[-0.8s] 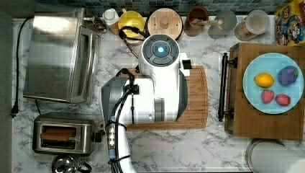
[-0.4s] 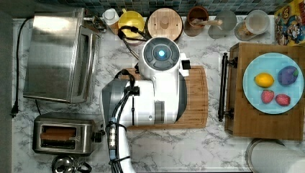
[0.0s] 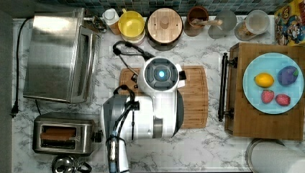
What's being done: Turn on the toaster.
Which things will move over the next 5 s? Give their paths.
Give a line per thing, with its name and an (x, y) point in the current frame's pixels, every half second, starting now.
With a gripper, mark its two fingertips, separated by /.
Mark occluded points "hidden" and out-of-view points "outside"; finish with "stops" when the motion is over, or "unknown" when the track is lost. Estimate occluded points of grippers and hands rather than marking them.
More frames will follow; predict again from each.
gripper: (149, 89)/(145, 86) (136, 104)/(131, 102) (111, 122)/(107, 121) (101, 132)/(96, 132) (100, 136)/(95, 136) (101, 141)/(97, 141) (102, 141)/(97, 141) (104, 137)/(99, 137) (104, 136)/(100, 136) stops

